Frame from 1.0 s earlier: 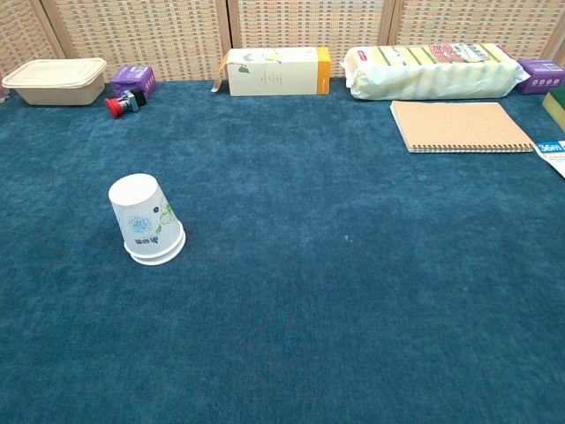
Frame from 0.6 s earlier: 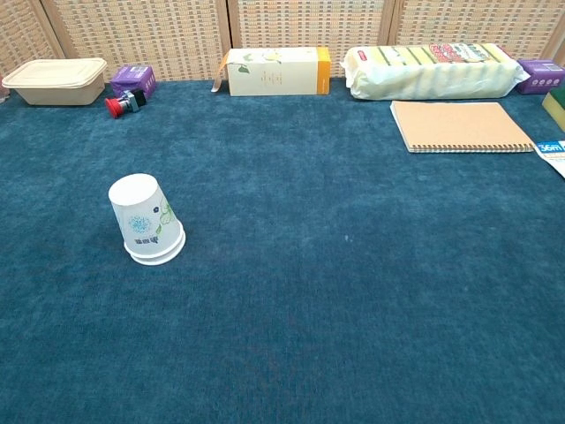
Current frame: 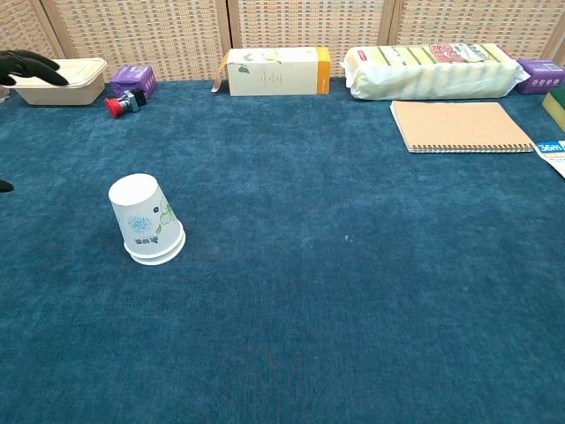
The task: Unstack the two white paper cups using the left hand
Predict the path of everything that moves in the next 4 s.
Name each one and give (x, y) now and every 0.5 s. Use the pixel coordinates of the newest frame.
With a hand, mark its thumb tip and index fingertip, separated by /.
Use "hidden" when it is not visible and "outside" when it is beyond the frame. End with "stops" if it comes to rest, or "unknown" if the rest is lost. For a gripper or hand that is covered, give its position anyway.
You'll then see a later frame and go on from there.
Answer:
white paper cup with blue flower print: (146, 216) (146, 216) (146, 216) (142, 203) (134, 172) (70, 113) (73, 190) (94, 211) (99, 217)
left robot hand: (12, 187)/(67, 83) (87, 207)/(133, 148) (115, 216)/(151, 170) (115, 200)/(144, 161) (102, 168)/(132, 126) (27, 107)/(58, 60) (42, 185)/(69, 148) (68, 208)/(93, 170) (57, 205)/(100, 116)

